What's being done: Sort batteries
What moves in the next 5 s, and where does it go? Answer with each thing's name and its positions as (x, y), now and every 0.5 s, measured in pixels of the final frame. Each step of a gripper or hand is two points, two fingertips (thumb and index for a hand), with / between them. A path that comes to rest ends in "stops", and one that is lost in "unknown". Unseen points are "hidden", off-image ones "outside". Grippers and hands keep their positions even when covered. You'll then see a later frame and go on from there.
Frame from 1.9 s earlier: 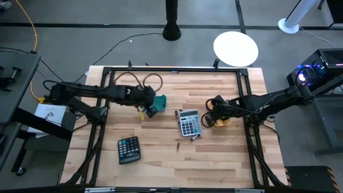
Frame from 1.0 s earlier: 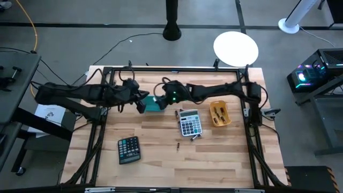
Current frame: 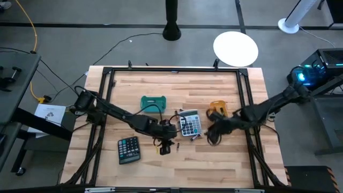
white calculator: (190, 123) (190, 123) (189, 121) (187, 112) (190, 98) stops
silver battery: (179, 124) (179, 124) (178, 125) (173, 127) (166, 129) hidden hidden hidden hidden hidden hidden
silver battery: hidden hidden hidden (186, 129) (184, 125) (184, 123) stops
robot's left gripper: (174, 138)/(175, 144) (169, 133)/(170, 139) (160, 122)/(163, 128) (159, 120)/(161, 126) (155, 118)/(158, 124) (150, 125)/(155, 128) (152, 130)/(158, 130) (151, 131)/(153, 132) (150, 111)/(151, 111) (151, 99)/(152, 100) (155, 103)/(157, 107)
robot's right gripper: (204, 133)/(207, 129) (190, 121)/(194, 119) (189, 120)/(190, 120) (186, 111)/(186, 111) (186, 90)/(186, 90) (190, 89)/(190, 89) (192, 94)/(192, 94) (193, 94)/(193, 94) (193, 95)/(193, 95) (192, 96)/(192, 96) (187, 101)/(187, 101)

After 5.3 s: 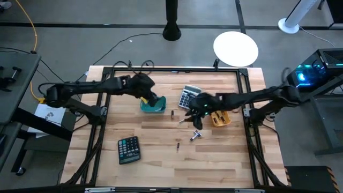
teal tray: (153, 104) (153, 104) (153, 104) (162, 105) (170, 105) stops
black and copper battery: (173, 114) (173, 114) (173, 114) (176, 116) (179, 118) (183, 123) (186, 125) stops
silver battery: (159, 109) (159, 109) (159, 109) (166, 109) (173, 109) stops
silver battery: (183, 121) hidden hidden hidden hidden (177, 105) (177, 105) (177, 105) (177, 105) (177, 105) hidden
robot's left gripper: (157, 96)/(160, 99) (152, 92)/(155, 95) (129, 97)/(135, 99) (143, 105)/(143, 105) (157, 105)/(157, 105) (150, 98)/(150, 98) stops
robot's right gripper: (185, 119)/(185, 115) (182, 121)/(182, 117) (184, 122)/(184, 121) (183, 115)/(183, 115) (178, 102)/(178, 101) (187, 115)/(188, 109) (194, 135)/(197, 130) (197, 132)/(199, 129) (197, 133)/(200, 130) (200, 133)/(202, 129) (189, 116)/(189, 116)

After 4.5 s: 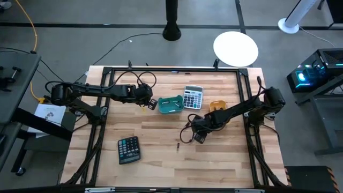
silver battery: hidden hidden (196, 135) (196, 135) hidden hidden hidden hidden hidden (166, 104) (166, 104)
robot's right gripper: (200, 133)/(202, 129) (189, 116)/(189, 116) (175, 103)/(177, 100) (193, 134)/(194, 129) (192, 135)/(196, 130) (196, 131)/(197, 131) (178, 107)/(178, 106) (173, 109)/(176, 105) (192, 141)/(191, 134) (193, 137)/(193, 134) (177, 110)/(177, 108)

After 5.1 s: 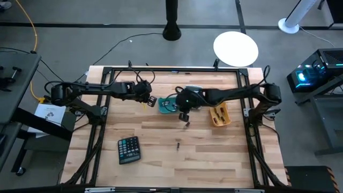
hand on the left: outside outside outside outside outside outside (160, 188)/(154, 175) (157, 185)/(149, 172) (156, 183)/(149, 168) (155, 183)/(148, 169) outside
robot's left gripper: (149, 97)/(149, 97) (153, 88)/(153, 88) (179, 73)/(179, 73) (177, 67)/(177, 67) (175, 70)/(175, 70) (172, 72)/(172, 72) (170, 75)/(170, 75) (171, 69)/(171, 69) (171, 69)/(171, 73) (170, 74)/(169, 79) (168, 75)/(168, 76)
robot's right gripper: (176, 108)/(177, 106) (176, 103)/(178, 98) (178, 82)/(181, 77) (194, 66)/(199, 61) (199, 62)/(204, 58) stops

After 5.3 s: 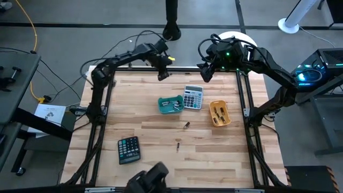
black and copper battery: (186, 125) (188, 127) (191, 134) (194, 139) (195, 141) (195, 141) hidden hidden hidden hidden hidden
blue and silver battery: hidden (190, 123) (192, 123) hidden hidden hidden (175, 103) stops
robot's left gripper: (168, 75)/(168, 75) (167, 103)/(167, 104) (162, 92)/(162, 92) (149, 84)/(149, 84) (146, 81)/(146, 81) (140, 72)/(140, 72) (148, 89)/(149, 94) (161, 106)/(162, 111) (160, 104)/(162, 109) (150, 85)/(152, 90) (152, 84)/(154, 89)
robot's right gripper: (198, 65)/(202, 60) (197, 74)/(201, 68) (194, 117)/(197, 112) (193, 121)/(197, 117) (192, 123)/(193, 122) (170, 102)/(172, 101) (183, 116)/(186, 110) (200, 147)/(198, 140) (196, 143)/(195, 137) (209, 119)/(209, 118) (212, 120)/(217, 117)

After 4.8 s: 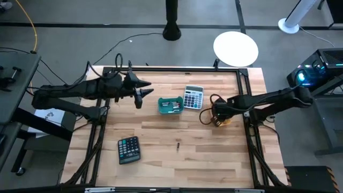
small black and copper battery: (178, 146) (178, 146) (178, 146) hidden hidden hidden (219, 115) stops
robot's left gripper: (151, 83)/(153, 88) (151, 84)/(153, 89) (148, 86)/(150, 92) (147, 86)/(149, 92) (146, 82)/(148, 88) (148, 79)/(150, 85) (163, 78)/(165, 82) (171, 69)/(174, 70) (169, 56)/(171, 57) (155, 43)/(157, 45) (156, 50)/(159, 52)
robot's right gripper: (218, 116)/(220, 115) (195, 127)/(200, 124) (173, 143)/(180, 141) (173, 149)/(181, 148) (187, 135)/(188, 135) (218, 114)/(218, 114) (221, 108)/(225, 107) (206, 89)/(211, 88) (192, 71)/(197, 72) (185, 70)/(190, 69) (184, 73)/(189, 72)

